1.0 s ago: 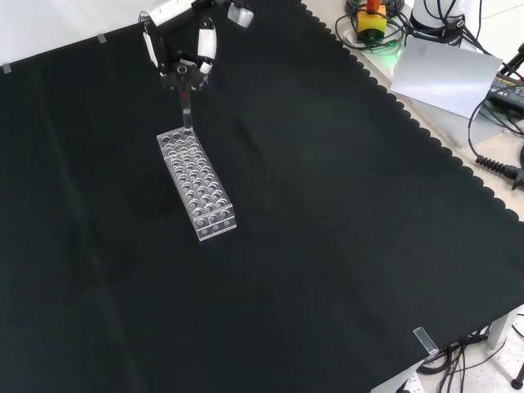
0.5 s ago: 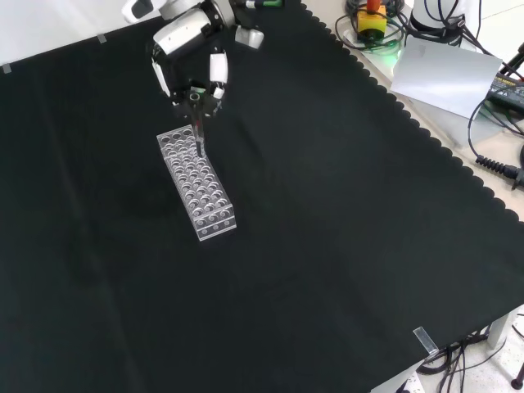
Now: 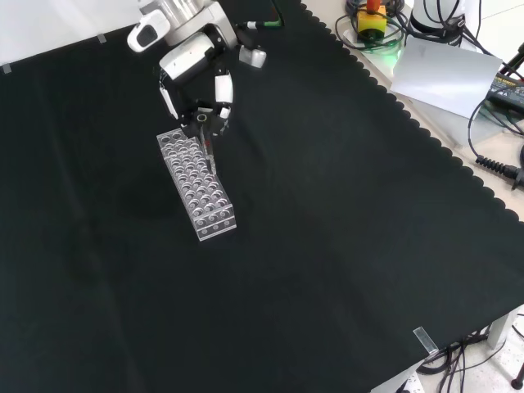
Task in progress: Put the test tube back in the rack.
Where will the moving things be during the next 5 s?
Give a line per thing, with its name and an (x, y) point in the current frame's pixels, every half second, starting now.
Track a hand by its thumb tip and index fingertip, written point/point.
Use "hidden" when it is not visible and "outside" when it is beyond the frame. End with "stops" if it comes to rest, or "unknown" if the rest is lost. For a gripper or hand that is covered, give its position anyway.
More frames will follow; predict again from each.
clear glass test tube: (208, 146) (207, 158) (207, 168) (212, 167) (213, 169) (213, 170) (215, 176) (217, 180) (218, 186) (220, 192) (223, 193)
five-fingered robot hand: (214, 130)/(193, 131) (213, 143)/(192, 145) (213, 153)/(192, 156) (216, 152)/(196, 156) (217, 153)/(196, 156) (219, 156)/(198, 159) (222, 161)/(201, 164) (223, 165)/(203, 169) (225, 171)/(205, 174) (226, 177)/(206, 180) (228, 179)/(209, 182)

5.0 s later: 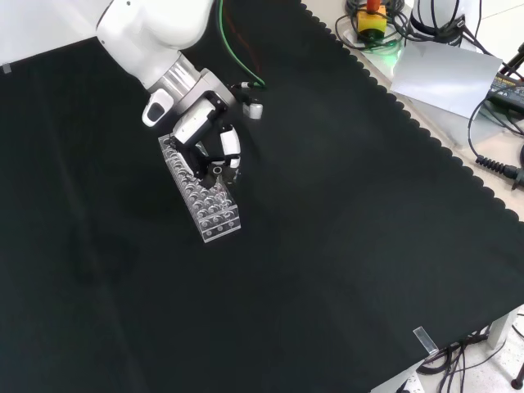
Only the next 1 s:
five-fingered robot hand: (228, 179)/(209, 182) (232, 172)/(197, 183) (226, 151)/(186, 164)

